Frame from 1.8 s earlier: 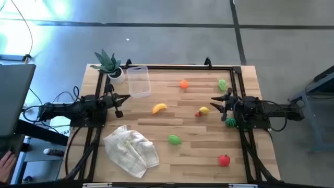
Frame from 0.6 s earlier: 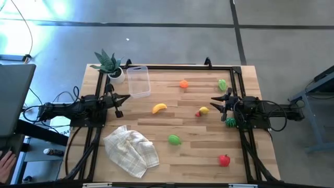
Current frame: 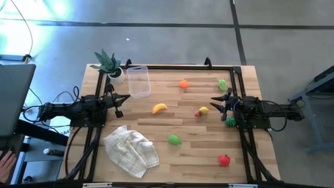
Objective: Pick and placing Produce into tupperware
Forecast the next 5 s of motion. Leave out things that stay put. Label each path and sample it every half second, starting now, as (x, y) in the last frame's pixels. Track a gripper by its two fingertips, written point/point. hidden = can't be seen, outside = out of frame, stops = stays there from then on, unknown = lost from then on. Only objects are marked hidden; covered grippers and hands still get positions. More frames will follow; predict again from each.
robot's left gripper: (131, 96)/(131, 96) (131, 96)/(131, 96) (131, 96)/(131, 96) (131, 96)/(131, 96) (131, 96)/(131, 96) (131, 96)/(131, 96) (130, 95)/(130, 95) (127, 91)/(127, 91) (126, 91)/(126, 91) (126, 91)/(126, 91) (114, 82)/(114, 82)
robot's right gripper: (210, 103)/(211, 99) (210, 103)/(211, 99) (210, 103)/(211, 99) (210, 103)/(211, 99) (210, 103)/(211, 99) (210, 103)/(211, 99) (210, 103)/(211, 99) (219, 93)/(218, 90) (227, 89)/(225, 87) stops

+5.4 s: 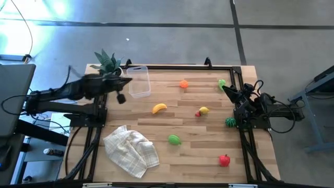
clear plastic container: (139, 81) (139, 81) (139, 81) (139, 82) (143, 88) (148, 96) (150, 103) (151, 114) (152, 116) (154, 115) (155, 114)
toy banana: (159, 108) (159, 108) (159, 108) (159, 108) (160, 109) (161, 111) (164, 116) hidden (170, 115) hidden hidden
robot's left gripper: (132, 78)/(132, 78) (143, 65)/(143, 65) (145, 77)/(145, 77) (147, 87)/(147, 87) (153, 98)/(153, 98) (156, 107)/(156, 107) (158, 119)/(158, 119) (158, 128)/(158, 128) (158, 127)/(158, 127) (164, 119)/(164, 119) (164, 127)/(164, 127)
robot's right gripper: (224, 88)/(222, 86) (224, 90)/(222, 87) (221, 91)/(219, 89) (218, 93)/(217, 91) (218, 95)/(216, 93) (217, 95)/(216, 93) stops

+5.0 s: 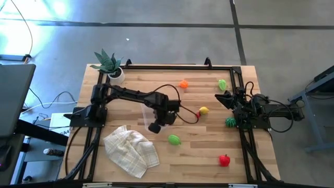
robot's left gripper: (164, 127)/(164, 127) (162, 134)/(162, 134) (158, 132)/(158, 132) (163, 119)/(163, 119) (166, 121)/(166, 121) (165, 121)/(165, 121) (166, 122)/(166, 122) (166, 125)/(166, 125) (165, 115)/(165, 115) (149, 91)/(149, 91) (136, 101)/(136, 101)

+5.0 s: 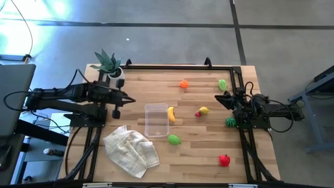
robot's right gripper: (216, 98)/(215, 96) (216, 98)/(215, 96) (221, 93)/(220, 91) (229, 86)/(231, 81) (215, 97)/(216, 91) (210, 106)/(210, 102) (208, 111)/(207, 105) (206, 113)/(206, 105) (204, 115)/(204, 108) stops

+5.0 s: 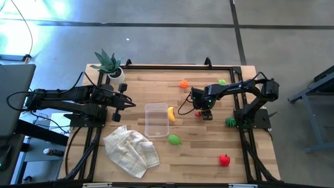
yellow toy lemon: (204, 110) hidden hidden hidden (184, 80) (166, 99) (157, 116) hidden hidden hidden hidden
robot's right gripper: (203, 115)/(203, 109) (204, 115)/(203, 109) (205, 112)/(204, 106) (193, 100)/(193, 93) (181, 83)/(180, 75) (159, 112)/(158, 104) (156, 124)/(155, 117) (158, 121)/(158, 114) stops

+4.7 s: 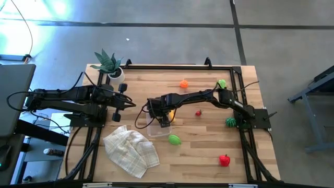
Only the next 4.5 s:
robot's right gripper: (160, 120)/(158, 112) (158, 119)/(156, 111) (162, 112)/(162, 104) (170, 106)/(170, 97) (169, 99)/(170, 91) (188, 97)/(192, 91) (194, 85)/(200, 80) (190, 82)/(195, 79) (181, 81)/(186, 77) (183, 79)/(188, 75)

